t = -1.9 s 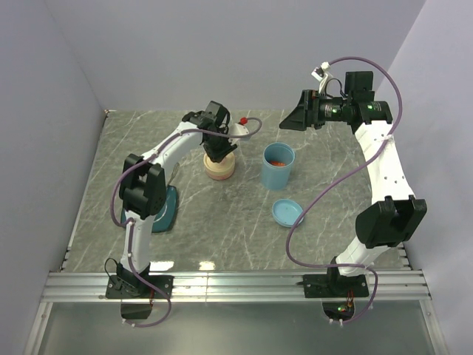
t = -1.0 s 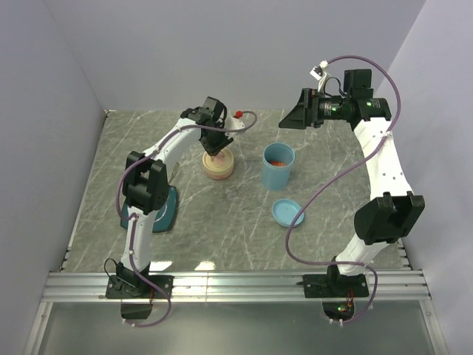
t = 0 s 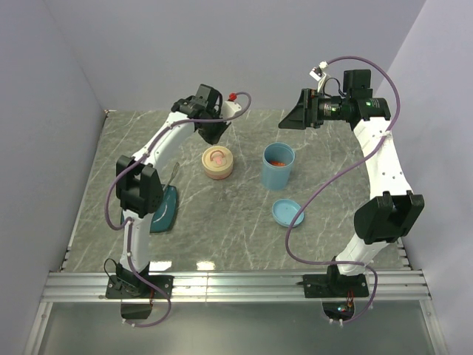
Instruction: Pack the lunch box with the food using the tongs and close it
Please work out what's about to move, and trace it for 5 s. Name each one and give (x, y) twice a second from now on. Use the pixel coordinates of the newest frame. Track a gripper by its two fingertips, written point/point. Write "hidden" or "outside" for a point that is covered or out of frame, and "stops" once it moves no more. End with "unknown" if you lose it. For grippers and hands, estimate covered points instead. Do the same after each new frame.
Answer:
blue lid with brown strap: (287, 212) (287, 212) (287, 212) (287, 212) (287, 212) (287, 212) (287, 212) (287, 212) (287, 212) (283, 206) (277, 195)
robot's left gripper: (217, 142)/(218, 143) (216, 149)/(217, 150) (213, 150)/(214, 151) (213, 150)/(215, 152) (213, 148)/(218, 153) (214, 123)/(220, 140) (261, 193)/(252, 209) (280, 207)/(269, 220) (278, 217)/(270, 226) (273, 225)/(273, 225) (269, 214)/(269, 215)
robot's right gripper: (279, 125)/(290, 124) (279, 125)/(290, 124) (279, 125)/(290, 124) (279, 125)/(290, 124) (282, 131)/(295, 128) (306, 134)/(322, 130) (318, 132)/(333, 132) (322, 132)/(337, 132) (323, 132)/(338, 132) (323, 132)/(338, 132) (326, 122)/(343, 118)

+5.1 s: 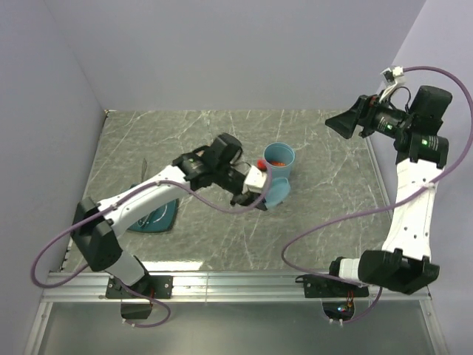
blue lid with brown strap: (276, 193) (263, 145) (257, 102) (258, 84) (258, 81) (257, 82) (256, 86) (268, 113) (277, 143) (278, 156) (278, 156)
robot's left gripper: (267, 208)/(267, 209) (254, 147)/(254, 147) (255, 105)/(254, 105) (256, 76)/(256, 76) (256, 76)/(256, 76) (256, 76)/(256, 75) (249, 83)/(245, 75) (210, 96)/(221, 94) (198, 100)/(217, 106) (197, 105)/(216, 110) (197, 105)/(216, 110)
robot's right gripper: (327, 120)/(344, 115) (316, 113)/(330, 105) (281, 106)/(290, 93) (272, 83)/(274, 76) (264, 81)/(264, 73) (262, 78)/(262, 74) (260, 80)/(260, 80) (273, 97)/(273, 97) (278, 147)/(278, 147) stops

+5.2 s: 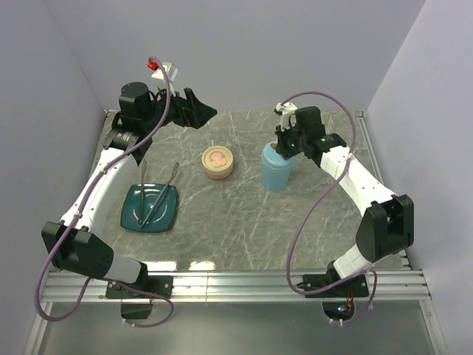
robot's right gripper: (277, 149)/(277, 149) (273, 152)/(277, 149) (271, 147)/(282, 141) (271, 157)/(282, 150) (271, 155)/(280, 149) (273, 155)/(283, 150) (278, 158)/(288, 152) stops

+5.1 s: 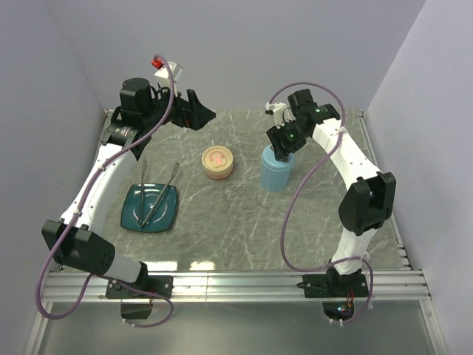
blue lid with brown strap: (277, 157) (277, 157) (277, 157) (277, 157) (276, 156) (275, 155) (271, 153) (256, 147) (252, 146) stops
tall blue container: (276, 169) (276, 169) (276, 169) (276, 169) (275, 168) (274, 168) (270, 166) (256, 160) (252, 158) stops
robot's left gripper: (195, 107)/(215, 114) (195, 106)/(215, 113) (195, 107)/(215, 114) (195, 107)/(215, 114) (195, 108)/(214, 115) (196, 112)/(214, 120) (190, 119)/(207, 125) (189, 123)/(205, 129) (178, 132)/(196, 135) (169, 146)/(190, 149) (166, 157)/(188, 164)
robot's right gripper: (276, 160)/(286, 152) (277, 163)/(286, 157) (278, 163)/(285, 158) (277, 163)/(284, 157) (276, 161)/(288, 152) (296, 186)/(305, 175) (278, 178)/(286, 166) (262, 172)/(271, 161) (260, 168)/(271, 157) (278, 155)/(297, 145) (283, 176)/(302, 167)

